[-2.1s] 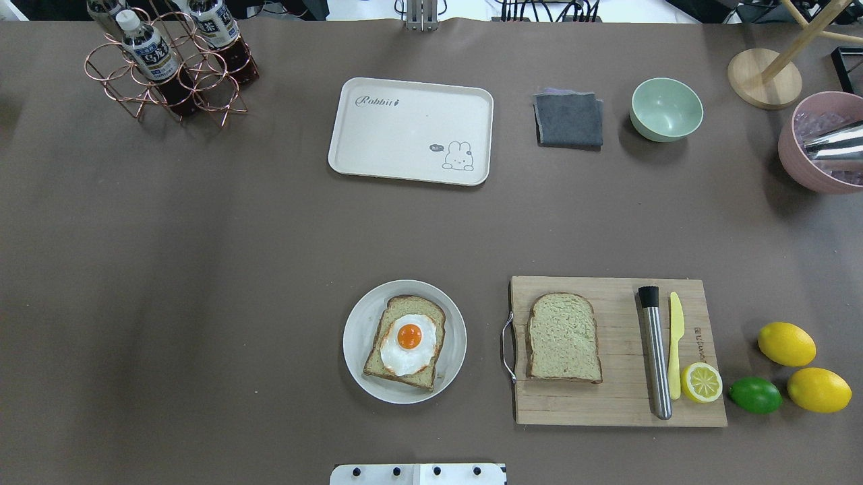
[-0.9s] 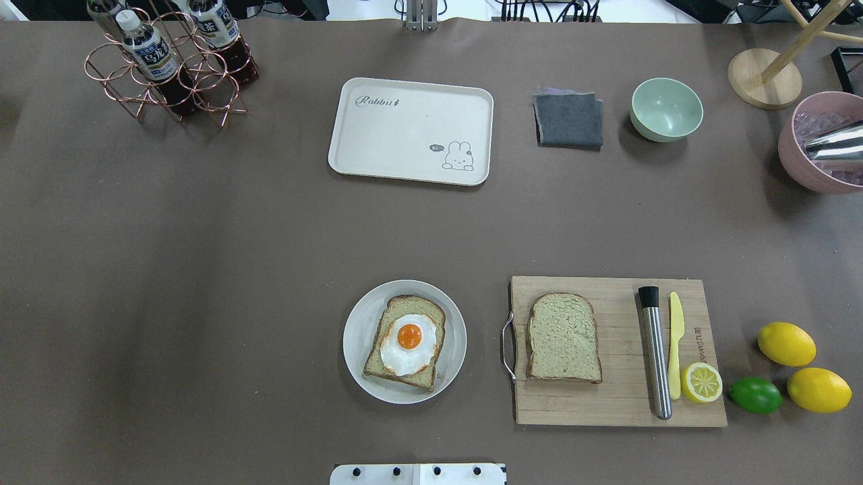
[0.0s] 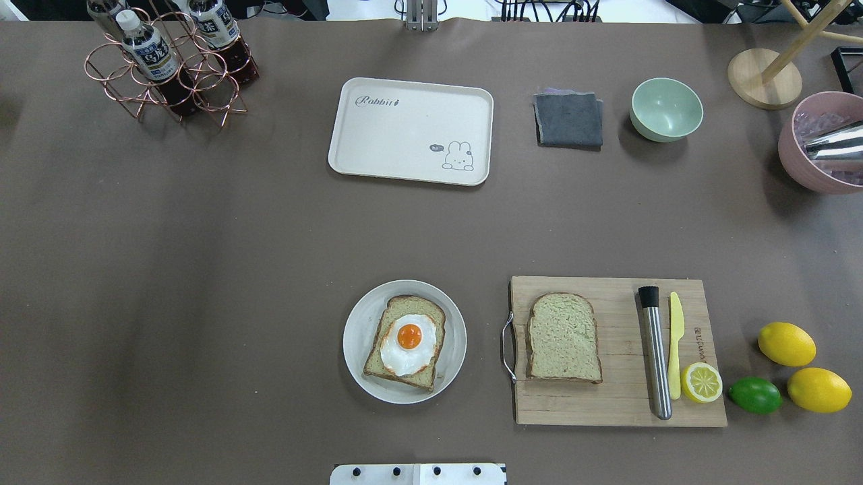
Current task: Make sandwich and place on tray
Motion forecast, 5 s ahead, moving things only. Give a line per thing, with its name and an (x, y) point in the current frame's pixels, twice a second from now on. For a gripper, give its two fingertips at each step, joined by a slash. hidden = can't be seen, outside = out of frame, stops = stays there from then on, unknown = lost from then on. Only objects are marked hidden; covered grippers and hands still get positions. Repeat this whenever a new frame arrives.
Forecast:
robot's left gripper: outside outside outside outside outside outside outside/(22, 120) (125, 143)/(171, 155) (245, 195)/(294, 200) (297, 248)/(348, 252) (305, 258)/(357, 261)
robot's right gripper: outside outside outside outside outside outside outside (849, 150)/outside (733, 176)/(789, 180) (633, 228)/(684, 238) (586, 283)/(635, 293)

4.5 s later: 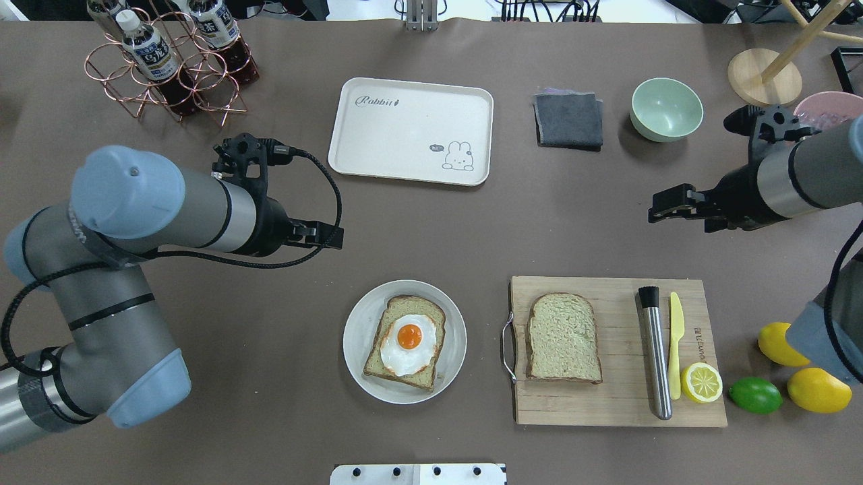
plain bread slice: (564, 338) (564, 338) (564, 338) (564, 338) (556, 334) (533, 324) (509, 314) (475, 312) (424, 324) (410, 332) (410, 333)
robot's left gripper: (298, 249)/(349, 253) (305, 258)/(357, 261) (306, 257)/(358, 261) (306, 255)/(359, 259) (308, 253)/(360, 256) (309, 252)/(361, 256) (307, 252)/(360, 256) (295, 249)/(348, 255) (269, 243)/(320, 250) stops
robot's right gripper: (631, 230)/(682, 240) (585, 284)/(633, 295) (577, 317)/(607, 323) (577, 324)/(602, 328) (584, 326)/(590, 327) (584, 311)/(590, 312) (566, 295)/(569, 295) (507, 300)/(509, 300) (452, 314)/(455, 315) (439, 326)/(442, 326) (434, 328)/(437, 328)

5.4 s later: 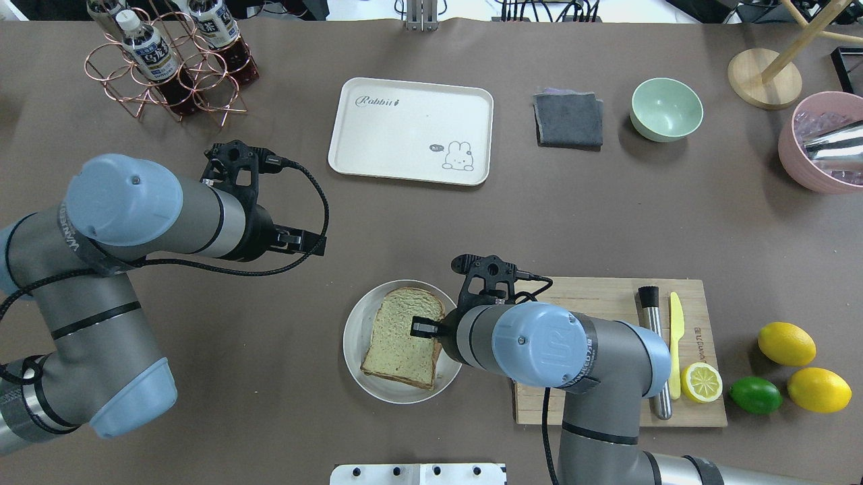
robot's left gripper: (268, 240)/(319, 248) (270, 241)/(321, 249) (277, 248)/(328, 254) (307, 275)/(358, 281) (314, 284)/(365, 289) (319, 295)/(367, 301) (322, 304)/(366, 310) (338, 320)/(360, 324) (343, 329)/(361, 332) stops
robot's right gripper: (433, 328)/(437, 329) (431, 307)/(474, 313) (527, 257)/(578, 264) (661, 230)/(713, 226) (824, 220)/outside outside outside stops

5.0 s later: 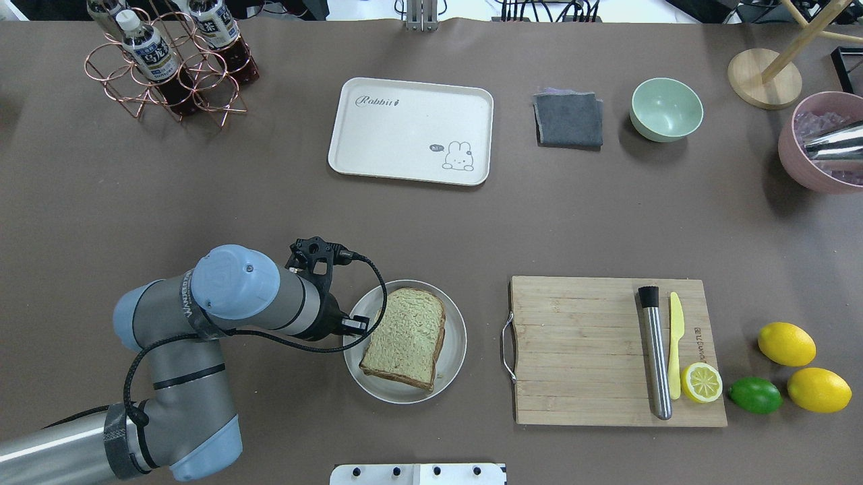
plain bread slice: (403, 337) (402, 329) (388, 274) (374, 201) (380, 154) (396, 125) (411, 108) (425, 124) stops
round white plate: (405, 342) (402, 334) (386, 282) (371, 209) (378, 162) (393, 132) (408, 115) (421, 130) stops
egg-topped bread slice: (406, 344) (403, 336) (388, 283) (373, 210) (379, 163) (395, 134) (410, 117) (422, 132) stops
robot's left gripper: (348, 329)/(359, 331) (353, 320)/(355, 320) (338, 277)/(340, 277) (316, 197)/(318, 197) (326, 129)/(328, 129) (345, 98)/(347, 98) (362, 111)/(364, 111) (372, 119)/(378, 119) (345, 105)/(382, 103) (298, 127)/(340, 123) (187, 162)/(231, 159)

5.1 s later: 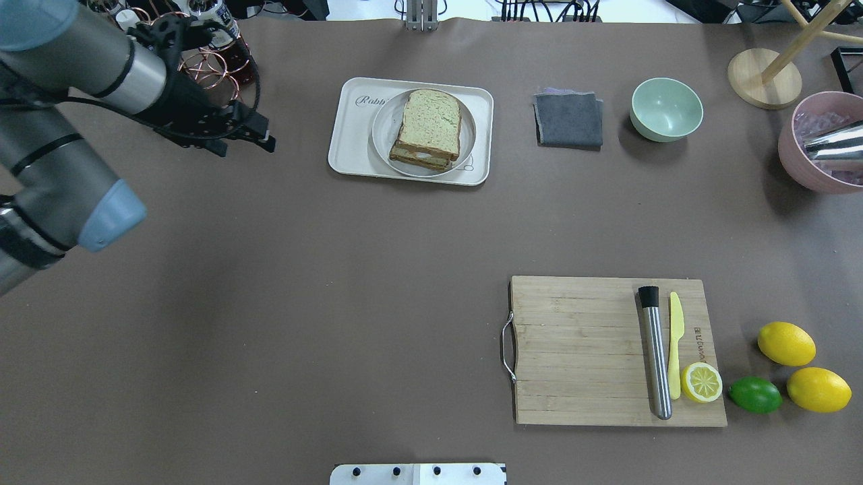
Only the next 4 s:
robot's left gripper: (150, 168)/(194, 168) outside/(11, 169) outside outside stops

